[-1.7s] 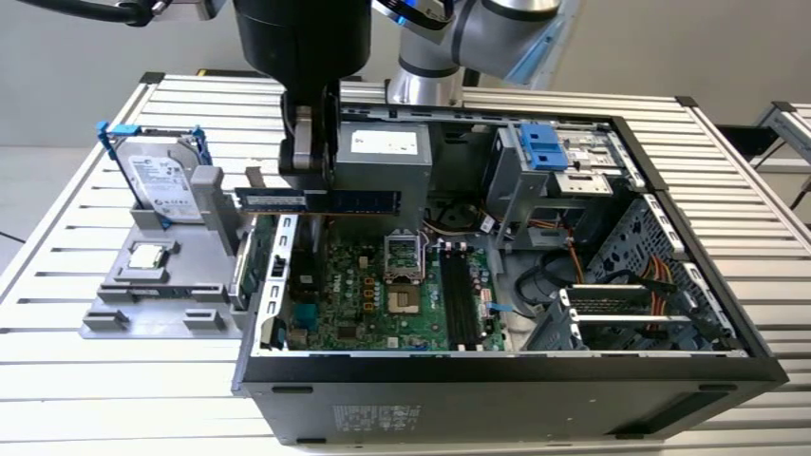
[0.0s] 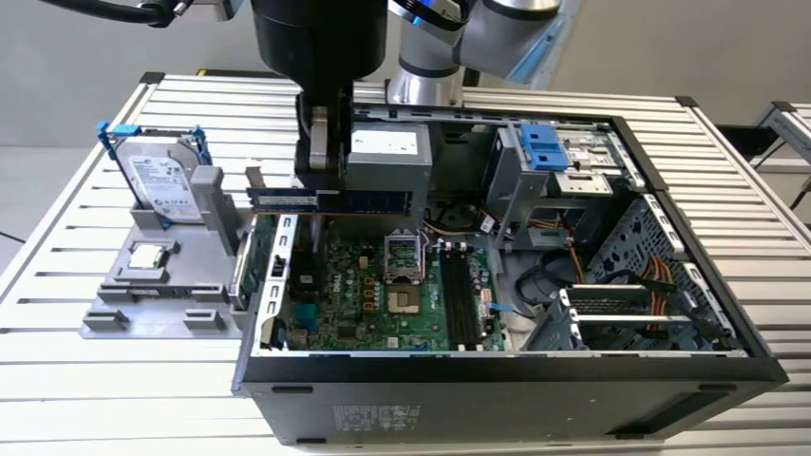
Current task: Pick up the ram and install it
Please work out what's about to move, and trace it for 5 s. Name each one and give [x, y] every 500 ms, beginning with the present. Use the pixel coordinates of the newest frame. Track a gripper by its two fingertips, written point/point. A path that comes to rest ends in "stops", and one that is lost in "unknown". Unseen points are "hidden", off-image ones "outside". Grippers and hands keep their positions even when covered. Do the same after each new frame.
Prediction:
blue RAM stick: [329, 201] [334, 201] [338, 201] [341, 201] [344, 201] [347, 201] [350, 201] [353, 201] [356, 201] stops
gripper: [334, 203]/[334, 203] [338, 203]/[338, 203] [341, 203]/[341, 203] [344, 203]/[344, 203] [347, 203]/[347, 203] [351, 203]/[351, 203] [354, 203]/[354, 203] [357, 203]/[357, 203] [361, 203]/[361, 203] stops

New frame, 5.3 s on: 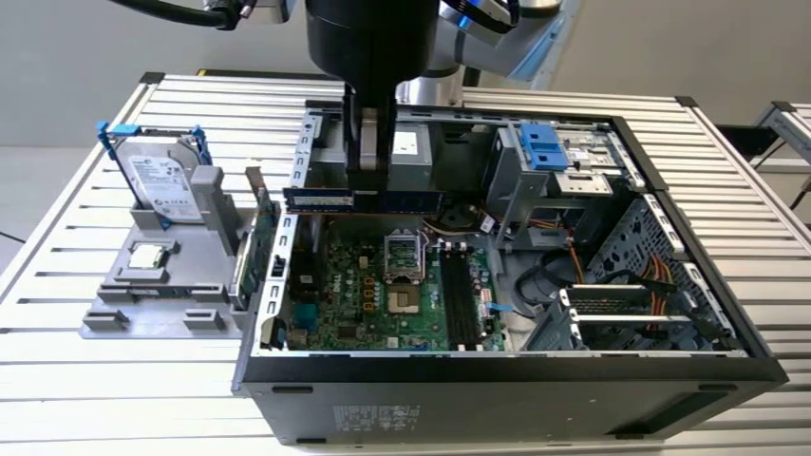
blue RAM stick: [364, 201] [368, 201] [373, 201] [378, 201] [383, 201] [388, 201] [392, 201] [395, 201] stops
gripper: [368, 203]/[368, 203] [370, 203]/[370, 203] [373, 203]/[373, 203] [379, 203]/[379, 203] [386, 203]/[386, 203] [393, 204]/[393, 204] [396, 204]/[396, 204] [398, 204]/[398, 204] stops

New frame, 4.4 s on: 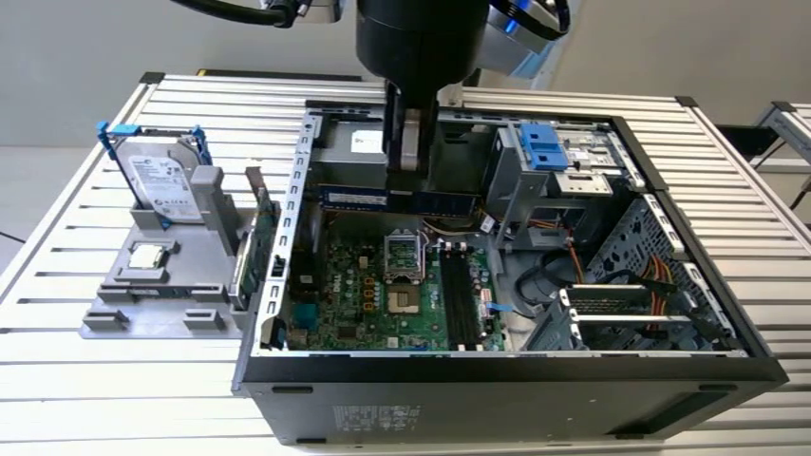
blue RAM stick: [399, 201] [401, 201] [403, 201] [405, 201] [406, 201] [408, 201] [409, 201] [411, 201] [413, 201] [416, 201] [422, 201]
gripper: [401, 204]/[401, 204] [403, 204]/[403, 204] [405, 204]/[405, 204] [406, 204]/[406, 204] [408, 204]/[408, 204] [410, 204]/[410, 204] [412, 204]/[412, 204] [413, 204]/[413, 204] [415, 204]/[415, 204] [418, 204]/[418, 204] [424, 204]/[424, 204]

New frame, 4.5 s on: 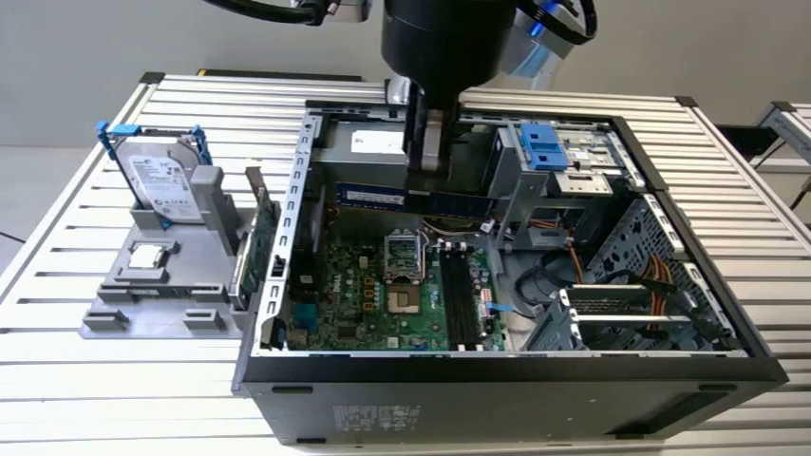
blue RAM stick: [416, 201] [422, 201] [430, 201] [438, 200] [446, 196] [454, 191] [460, 187] [466, 182] [473, 178] [479, 175] [481, 175]
gripper: [418, 204]/[418, 204] [424, 204]/[424, 204] [432, 203]/[432, 203] [440, 201]/[440, 201] [448, 197]/[448, 197] [455, 192]/[455, 192] [461, 187]/[461, 187] [467, 183]/[467, 183] [473, 178]/[473, 178] [480, 177]/[480, 177] [483, 177]/[483, 177]

